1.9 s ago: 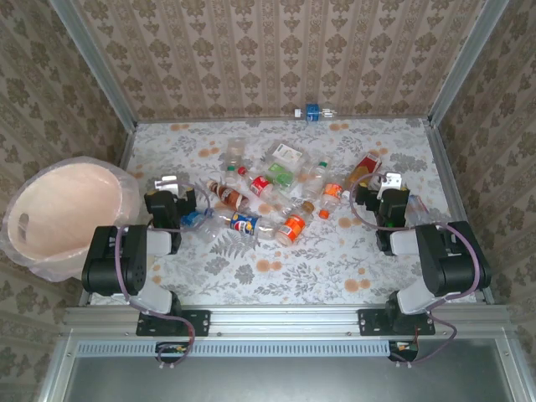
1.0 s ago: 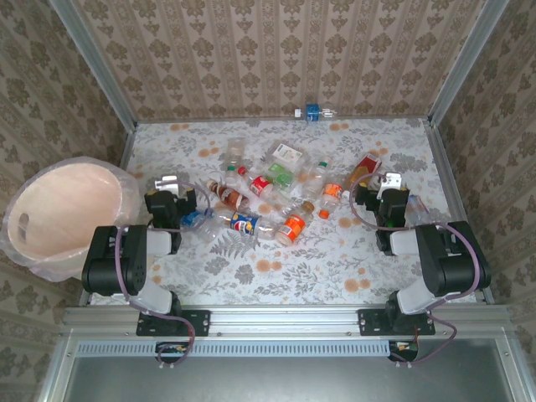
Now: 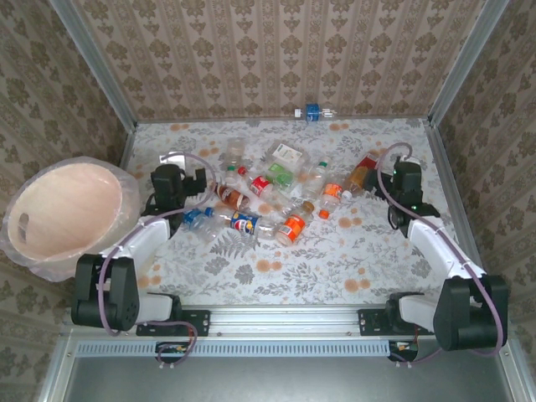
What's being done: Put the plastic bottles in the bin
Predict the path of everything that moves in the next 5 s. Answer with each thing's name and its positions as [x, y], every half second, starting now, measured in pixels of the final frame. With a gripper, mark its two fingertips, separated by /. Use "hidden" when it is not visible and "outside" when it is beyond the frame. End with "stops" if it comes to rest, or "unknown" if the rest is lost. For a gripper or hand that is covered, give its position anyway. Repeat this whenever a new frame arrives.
clear bottle with white cap: hidden [421, 219] [420, 218] [420, 218] [393, 201] [355, 193] [331, 189] [325, 185] [304, 172] [240, 142] [117, 140]
robot's left gripper: [166, 172]/[196, 170] [176, 177]/[204, 169] [178, 178]/[205, 168] [175, 178]/[203, 168] [202, 172]/[228, 167] [261, 165]/[282, 172] [311, 177]/[329, 193] [326, 185]/[336, 195] [307, 180]/[318, 186] [243, 151]/[258, 154] [116, 150]/[136, 148]
robot's right gripper: [373, 175]/[402, 185] [403, 199]/[432, 210] [399, 201]/[423, 203] [402, 199]/[418, 201] [407, 168]/[420, 177] [356, 156]/[363, 165] [330, 156]/[336, 164] [327, 152]/[332, 161] [330, 144]/[341, 158] [343, 161]/[364, 172] [347, 165]/[371, 175]

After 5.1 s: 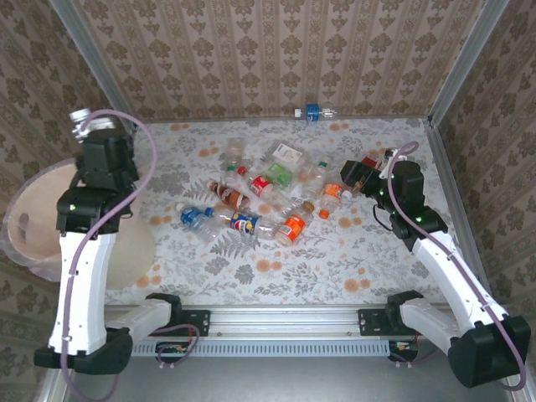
clear bottle with white cap: [90, 141] [85, 193] hidden hidden hidden hidden hidden hidden hidden hidden [97, 235]
red and gold labelled bottle: [363, 174] [363, 174] [363, 174] [363, 174] [363, 174] [363, 174] [365, 174] hidden [376, 172] [360, 172] [339, 172]
robot's left gripper: [93, 159]/[114, 155] [66, 195]/[84, 185] [81, 197]/[101, 181] [82, 196]/[103, 175] [80, 188]/[107, 162] [114, 168]/[139, 153] [123, 168]/[148, 154] [133, 166]/[157, 154] [176, 168]/[200, 158] [225, 150]/[251, 150] [285, 157]/[306, 162]
robot's right gripper: [347, 165]/[372, 175] [347, 163]/[373, 172] [348, 163]/[373, 172] [350, 163]/[376, 173] [352, 178]/[378, 191] [352, 173]/[375, 188] [354, 180]/[376, 193] [357, 184]/[375, 193] [362, 186]/[378, 194] [348, 179]/[364, 183] [324, 183]/[337, 183]

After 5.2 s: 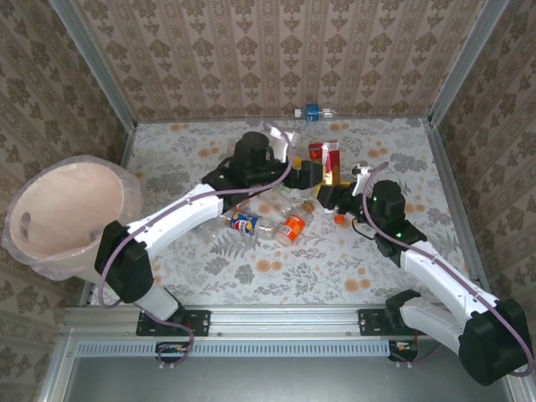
red and gold labelled bottle: [331, 172] [316, 177] [313, 177] [291, 165] [247, 158] [171, 154] [75, 151] [84, 177] [93, 204] [101, 225] [103, 224]
robot's left gripper: [303, 162]/[324, 169] [303, 159]/[326, 165] [309, 162]/[324, 165] [287, 150]/[303, 152] [235, 137]/[257, 142] [171, 135]/[198, 138] [73, 149]/[105, 143] [36, 190]/[64, 179] [56, 211]/[80, 198] [56, 212]/[85, 194] [64, 186]/[99, 168]
robot's right gripper: [317, 186]/[330, 184] [305, 192]/[318, 189] [303, 192]/[316, 188] [315, 190]/[338, 180] [326, 187]/[351, 184] [326, 183]/[353, 182] [331, 182]/[359, 183] [338, 180]/[366, 182] [334, 183]/[362, 184] stops

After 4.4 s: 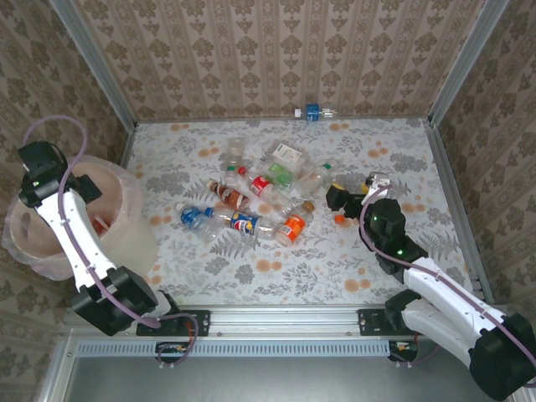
blue-labelled water bottle: [198, 222] [198, 222] [198, 222] [198, 222] [198, 222] [197, 223] [196, 224] [194, 225] [188, 216] [185, 189] [182, 161]
robot's left gripper: [56, 212]/[85, 195] [62, 196]/[96, 177] [100, 158]/[139, 145] [191, 162]/[227, 157] [184, 195]/[212, 180] [176, 223]/[198, 206] [180, 233]/[199, 216] [183, 233]/[198, 219] [179, 220]/[194, 209] [181, 189]/[198, 182] [172, 159]/[191, 154]
robot's right gripper: [334, 184]/[362, 185] [333, 184]/[361, 186] [333, 184]/[361, 186] [337, 183]/[365, 185] [338, 188]/[366, 189] [338, 189]/[366, 189] [339, 188]/[367, 189] [339, 188]/[368, 189] [339, 188]/[368, 189] [339, 188]/[367, 189] [322, 198]/[348, 193]

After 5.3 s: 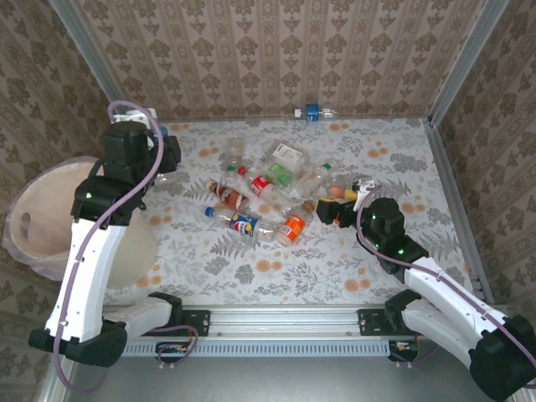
blue-labelled water bottle: [159, 148] hidden [40, 178] hidden hidden hidden hidden hidden [89, 237] stops
bottle with orange cap and label: [337, 198] [337, 198] [337, 198] [337, 198] [337, 198] [337, 198] [337, 198] [337, 198] [337, 198] [338, 197] [342, 187]
robot's left gripper: [148, 147]/[170, 142] [86, 147]/[112, 141] [30, 186]/[55, 174] [13, 219]/[35, 204] [24, 234]/[49, 213] [20, 232]/[50, 202] [46, 197]/[81, 171] [126, 150]/[159, 137] [196, 142]/[222, 135] [242, 152]/[266, 148] [254, 161]/[276, 157]
robot's right gripper: [319, 198]/[345, 192] [318, 196]/[343, 190] [313, 194]/[338, 187] [312, 188]/[337, 180] [311, 187]/[337, 178] [313, 185]/[339, 177] [320, 194]/[349, 192] [330, 205]/[355, 206] [329, 205]/[350, 206] [331, 206]/[345, 207] [336, 198]/[350, 199]

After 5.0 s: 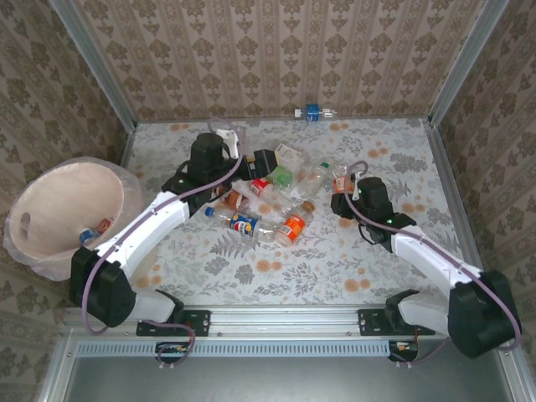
bottle with orange cap and label: [342, 187] [322, 185] [315, 184] [312, 184] [304, 183] [288, 178] [260, 175] [213, 162] hidden [55, 170] [84, 190]
robot's left gripper: [254, 161]/[276, 158] [292, 170]/[313, 171] [307, 175]/[326, 175] [315, 176]/[324, 175] [307, 173]/[316, 172] [289, 164]/[299, 163] [256, 161]/[269, 162] [205, 144]/[223, 146] [121, 133]/[143, 134] [48, 175]/[71, 167] [53, 206]/[81, 192]
robot's right gripper: [336, 198]/[349, 199] [314, 197]/[325, 195] [306, 198]/[316, 195] [304, 200]/[317, 196] [304, 203]/[325, 191] [311, 198]/[334, 185] [324, 187]/[352, 182] [330, 183]/[358, 183] stops

